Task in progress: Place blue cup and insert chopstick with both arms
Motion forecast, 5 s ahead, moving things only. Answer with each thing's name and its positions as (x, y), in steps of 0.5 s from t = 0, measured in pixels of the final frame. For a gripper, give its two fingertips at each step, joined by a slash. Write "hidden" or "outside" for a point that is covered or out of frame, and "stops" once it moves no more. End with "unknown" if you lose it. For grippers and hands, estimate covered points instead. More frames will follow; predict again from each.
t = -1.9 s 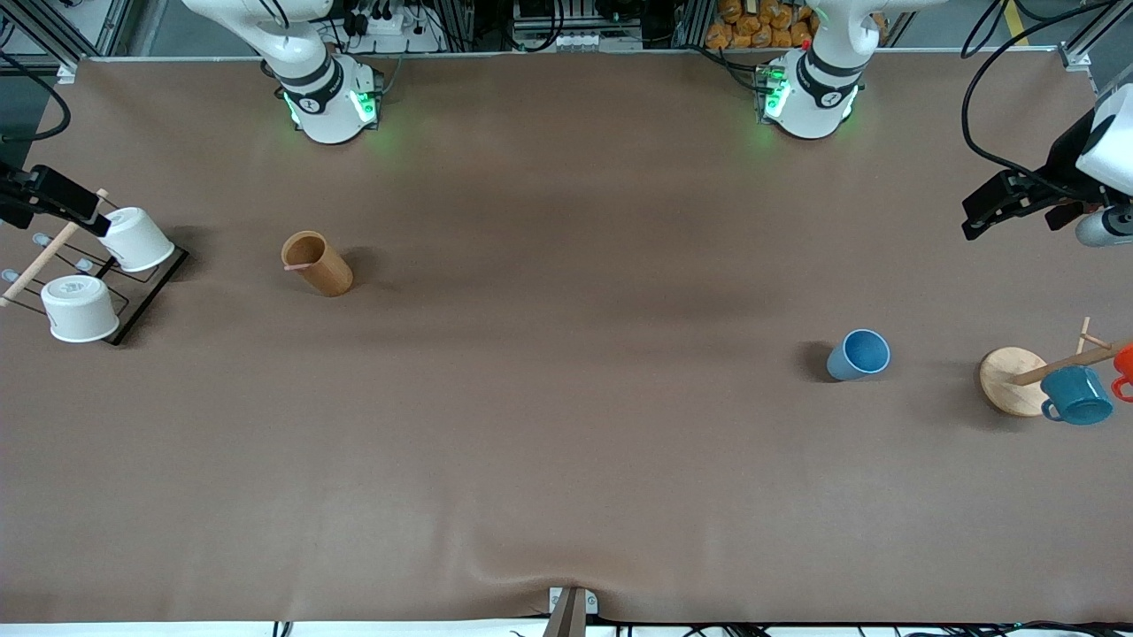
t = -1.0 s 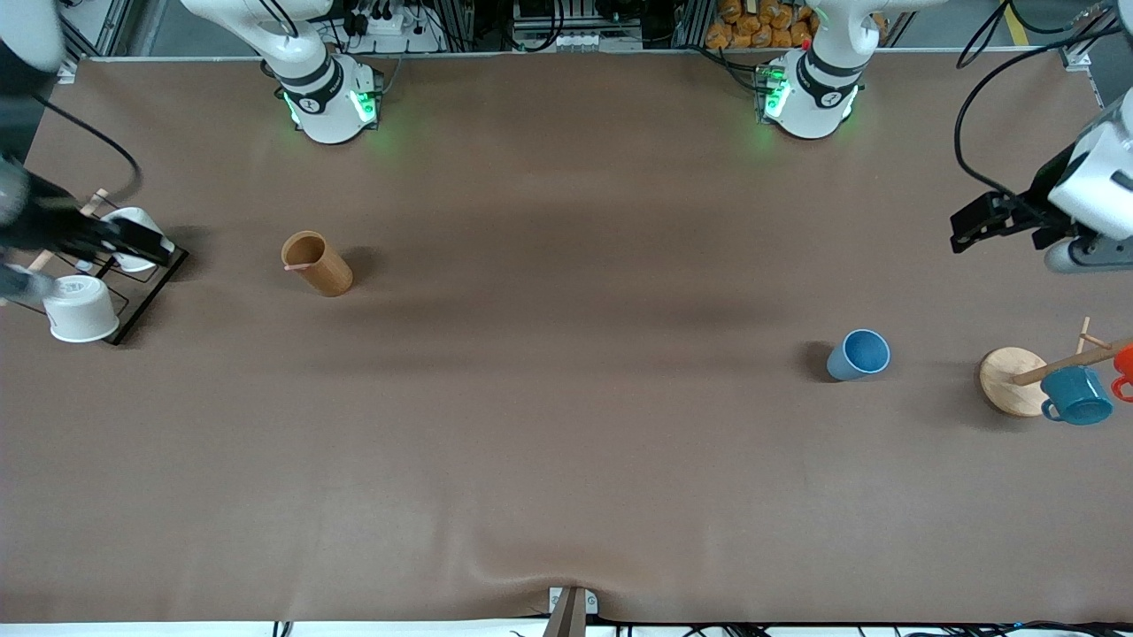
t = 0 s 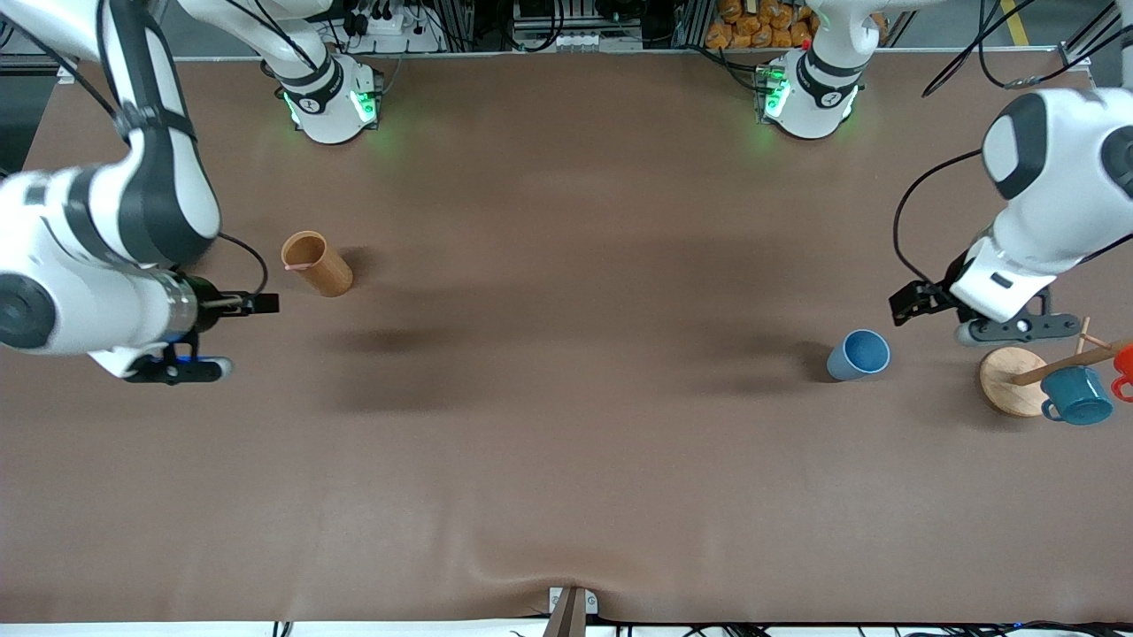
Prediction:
blue cup: (859, 356) (859, 356) (859, 356) (859, 356) (856, 359) (794, 346) (704, 323) (614, 301) (571, 288) (557, 282) (556, 280)
pink chopstick: (312, 265) (312, 265) (312, 265) (312, 265) (310, 259) (317, 258) (329, 261) (340, 263) (364, 269) (387, 274) (411, 275)
robot's left gripper: (898, 322)/(957, 318) (880, 348)/(933, 343) (868, 362)/(917, 357) (870, 359)/(899, 356) (879, 359)/(882, 359) (839, 354)/(841, 354) (718, 319)/(721, 319) (623, 286)/(625, 285) (582, 281)/(585, 280) (569, 278)/(584, 273) (566, 288)/(610, 270)
robot's right gripper: (217, 303)/(274, 302) (255, 283)/(293, 285) (277, 272)/(300, 273) (289, 267)/(293, 268) (285, 262)/(289, 262) (242, 237)/(247, 237) (223, 220)/(229, 220) (287, 241)/(291, 242) (324, 267)/(328, 269) (351, 267)/(354, 269) (364, 270)/(367, 273)

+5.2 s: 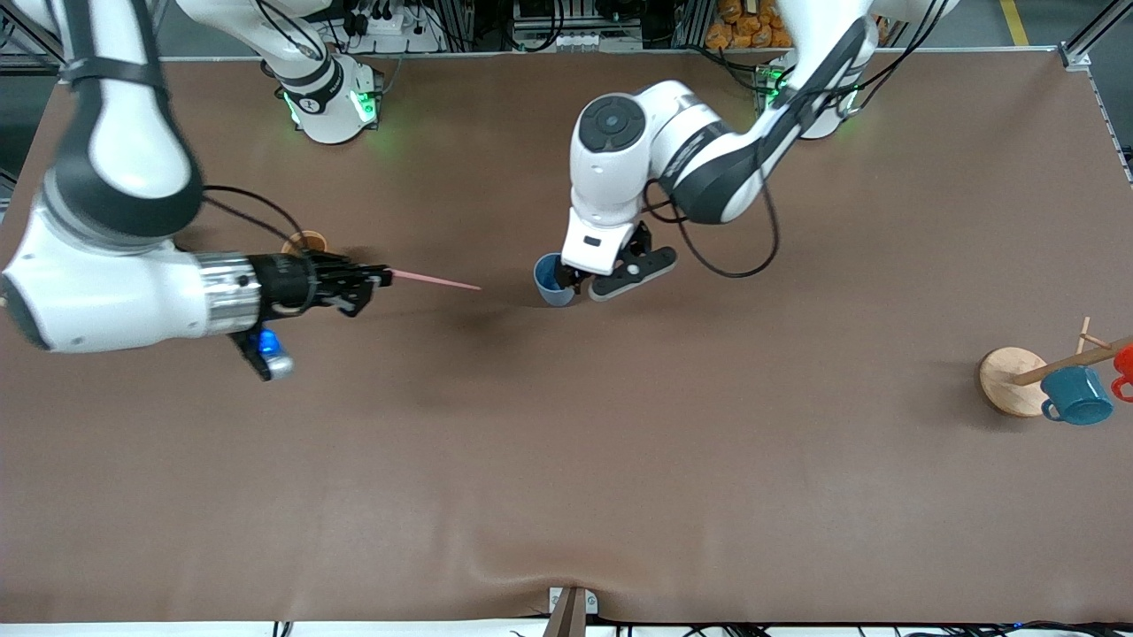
pink chopstick: (430, 280) (505, 269) (528, 270) (532, 264) stops
robot's left gripper: (576, 289)/(624, 268) (649, 308)/(702, 285) (731, 323)/(790, 304) (817, 319)/(883, 307) (873, 294)/(945, 285) (957, 268)/(1036, 265) (963, 244)/(1043, 242) (956, 228)/(1036, 227) stops
robot's right gripper: (388, 273)/(391, 276) (466, 258)/(470, 260) (494, 257)/(497, 259) (480, 241)/(504, 264) (327, 235)/(367, 272) (219, 268)/(273, 282) (110, 286)/(168, 295) (38, 239)/(100, 244) (68, 203)/(135, 207) stops

